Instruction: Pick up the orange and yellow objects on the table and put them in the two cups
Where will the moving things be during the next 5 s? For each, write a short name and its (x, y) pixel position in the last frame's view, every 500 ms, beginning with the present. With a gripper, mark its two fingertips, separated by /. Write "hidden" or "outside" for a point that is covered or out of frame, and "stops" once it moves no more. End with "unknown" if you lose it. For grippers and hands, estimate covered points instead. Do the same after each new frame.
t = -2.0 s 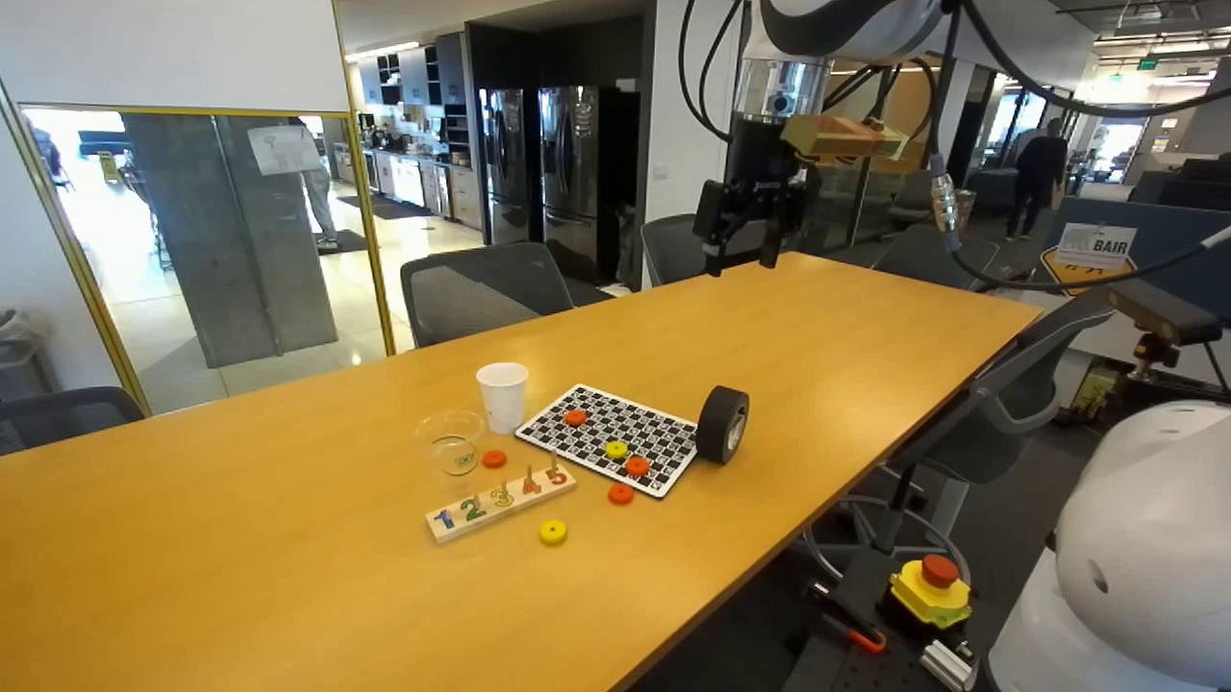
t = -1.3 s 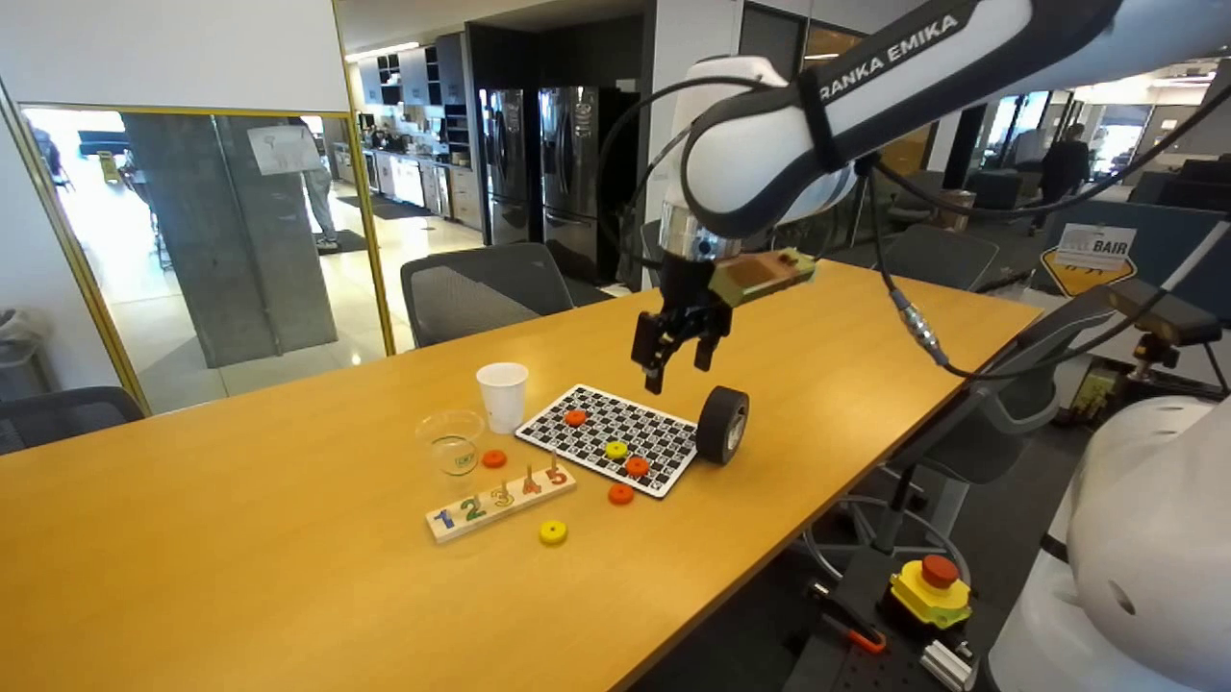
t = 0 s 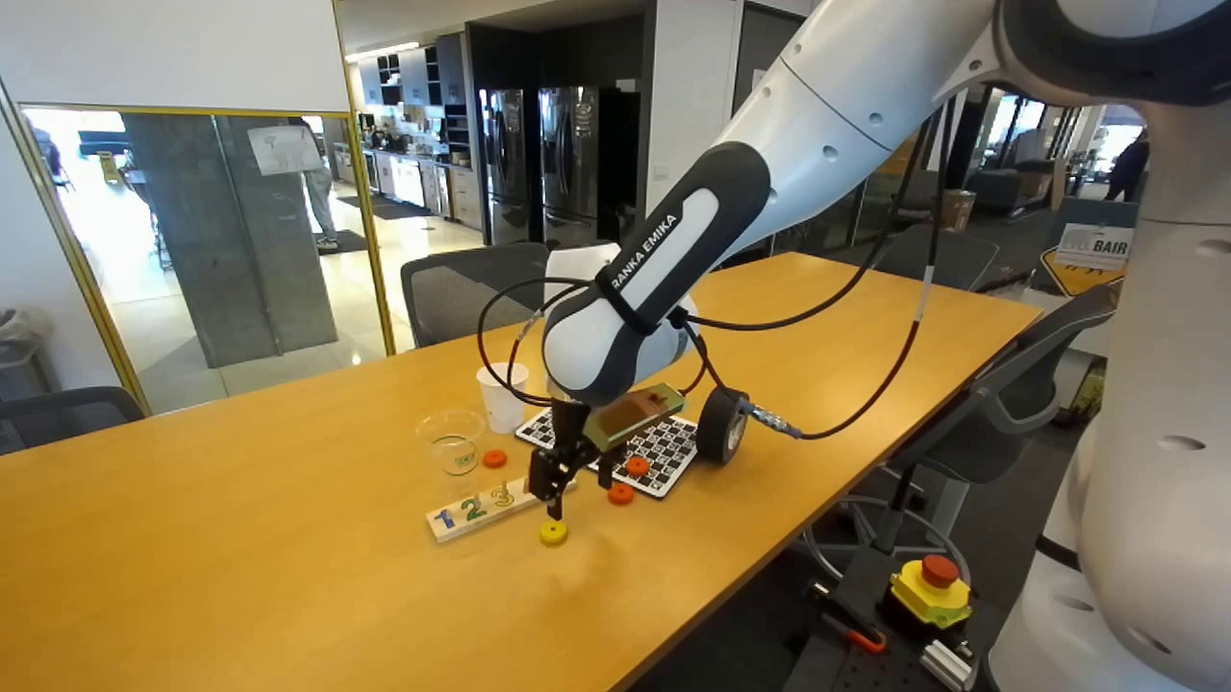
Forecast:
yellow ring: (552, 532) (552, 532) (552, 532) (553, 532) (555, 532) (542, 493) (507, 421) (477, 403) (459, 410) (455, 436) (461, 474)
gripper: (603, 487)/(557, 516) (589, 503)/(542, 531) (584, 511)/(537, 540) (577, 514)/(532, 543) (562, 524)/(541, 537) (562, 497)/(541, 513) (513, 407)/(490, 421) (488, 393)/(466, 405) (466, 408)/(444, 419) (459, 409)/(437, 420) (470, 397)/(428, 419)

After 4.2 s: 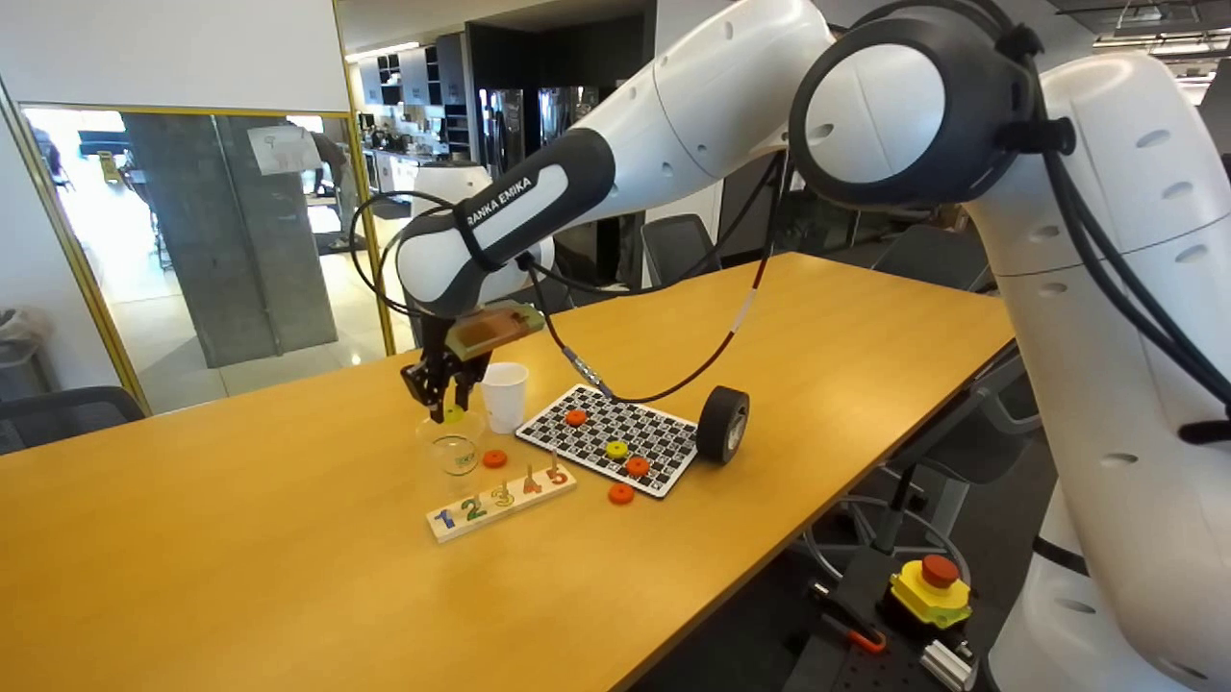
yellow ring: (452, 413) (458, 451) (460, 479) stops
gripper: (461, 408)/(439, 419) (463, 408)/(437, 422) (471, 390)/(421, 410) (490, 376)/(432, 383) (502, 380)/(445, 378) (502, 405)/(453, 393) (496, 420)/(454, 403) (501, 435)/(458, 421) (508, 448)/(464, 437) (511, 456)/(467, 445) (516, 458)/(473, 448)

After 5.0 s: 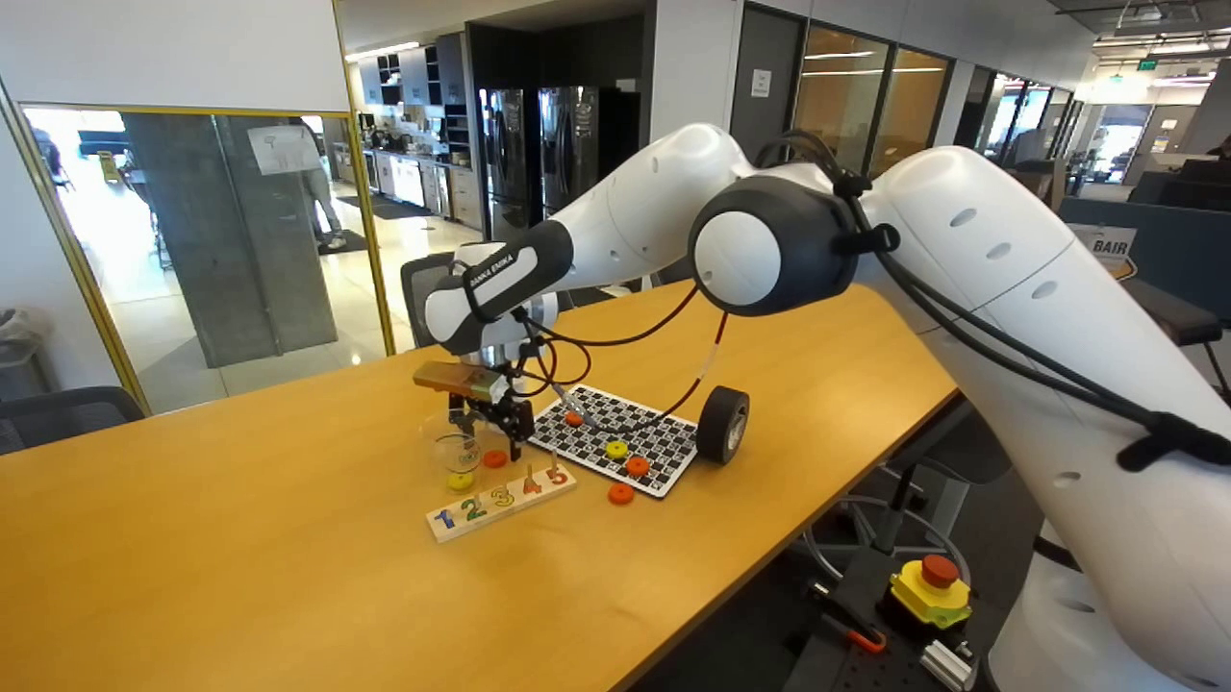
orange ring: (494, 459) (492, 458) (490, 457) (481, 426) (472, 395) (476, 371) (499, 365) (505, 368) hidden hidden hidden
gripper: (516, 458)/(473, 448) (518, 459)/(476, 450) (507, 457)/(486, 453) (506, 447)/(486, 444) (486, 397)/(464, 394) (493, 367)/(471, 364) (518, 363)/(498, 360) (521, 367)/(501, 364) (528, 361)/(492, 357) (548, 339)/(498, 342) (590, 352)/(547, 368)

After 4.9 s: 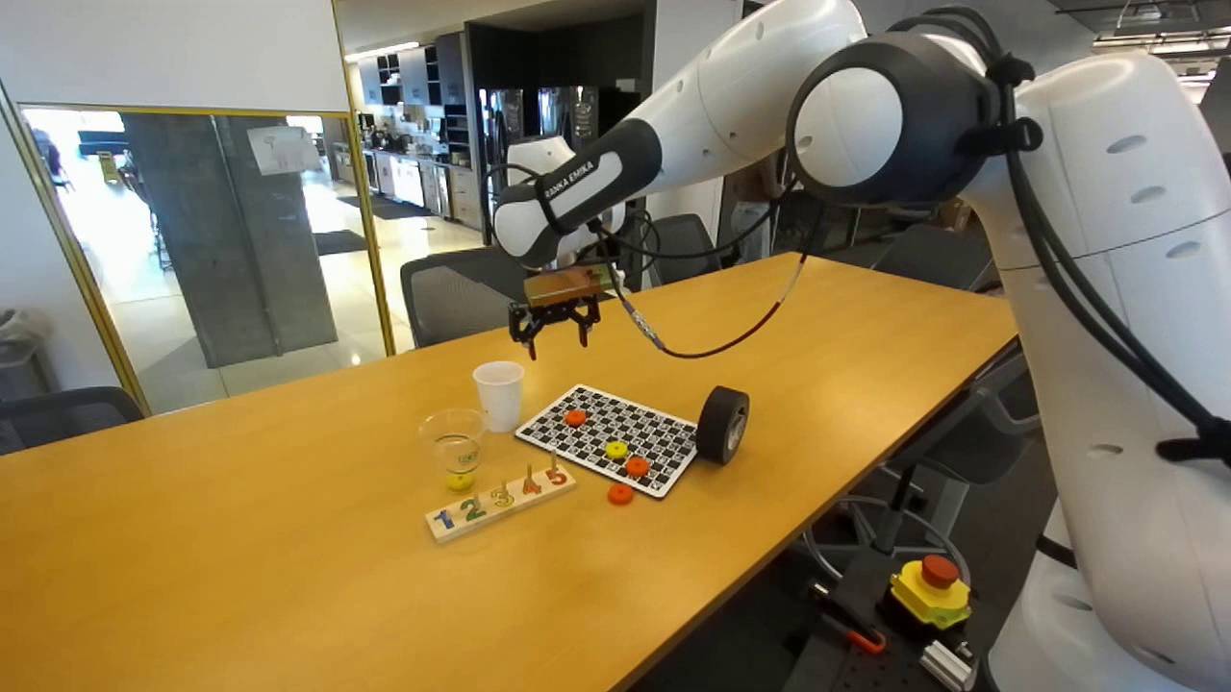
orange ring: (575, 417) (575, 417) (575, 417) (575, 417) (575, 417) (575, 417) (576, 410) (558, 392) (531, 371) (515, 361) (507, 365)
gripper: (584, 345)/(537, 358) (590, 376)/(556, 398) (588, 402)/(562, 427) (586, 402)/(561, 426) (588, 402)/(562, 426) (585, 408)/(565, 425) (583, 410)/(570, 419) (564, 387)/(548, 395) (536, 363)/(519, 372) (522, 355)/(504, 364) (513, 359)/(495, 368)

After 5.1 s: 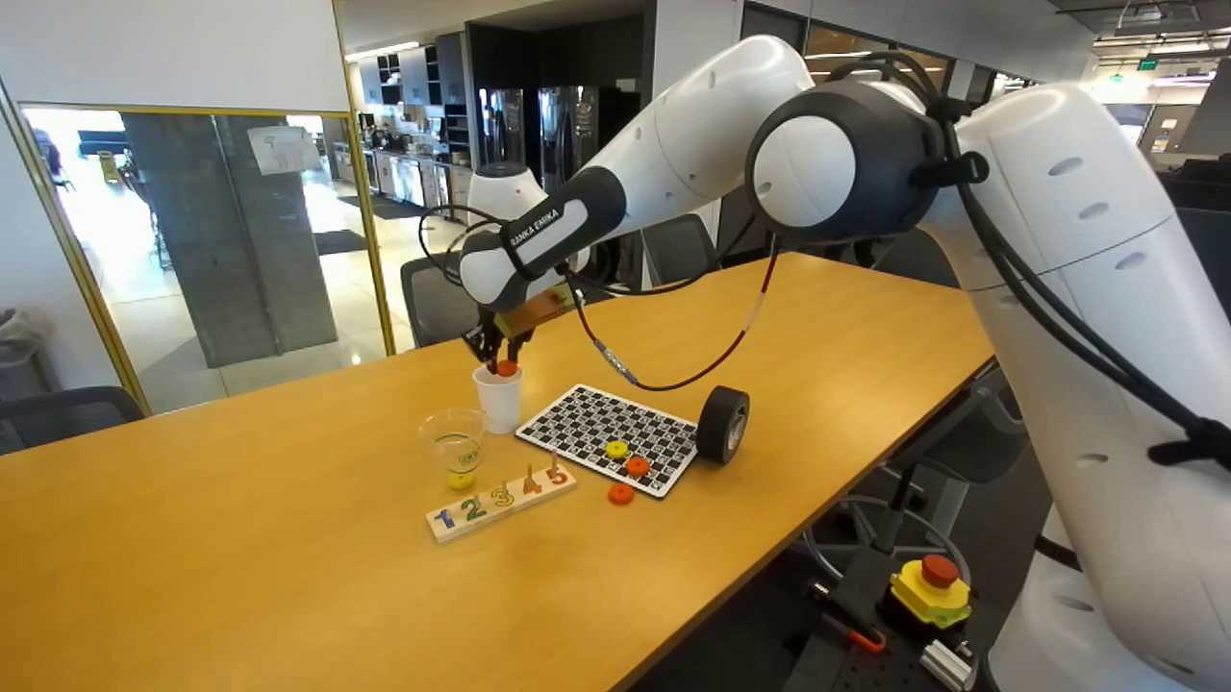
gripper: (512, 362)/(495, 371) (522, 350)/(486, 367) (555, 354)/(514, 374) (605, 400)/(565, 422) (630, 423)/(590, 445) (635, 439)/(597, 462) (633, 440)/(595, 462) (634, 437)/(595, 458) (636, 435)/(597, 456) (636, 440)/(596, 461) (628, 446)/(602, 459)

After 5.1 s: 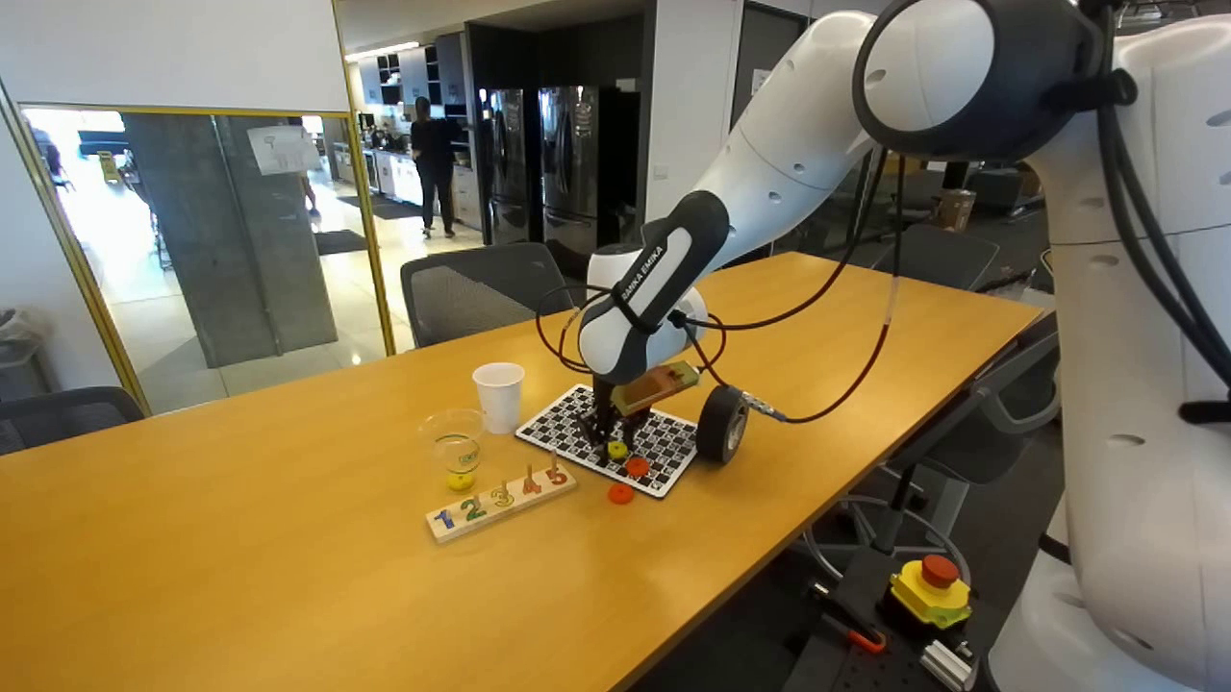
yellow ring: (615, 450) (612, 444) (562, 415) (495, 403) (467, 408) (462, 417) (456, 453) (452, 479) stops
gripper: (627, 446)/(604, 458) (622, 443)/(604, 452) (569, 410)/(550, 419) (502, 397)/(482, 408) (475, 403)/(455, 414) (469, 412)/(450, 423) (482, 404)/(446, 425) (539, 390)/(497, 414) (607, 412)/(566, 435) (643, 444)/(593, 458) (664, 464)/(609, 466)

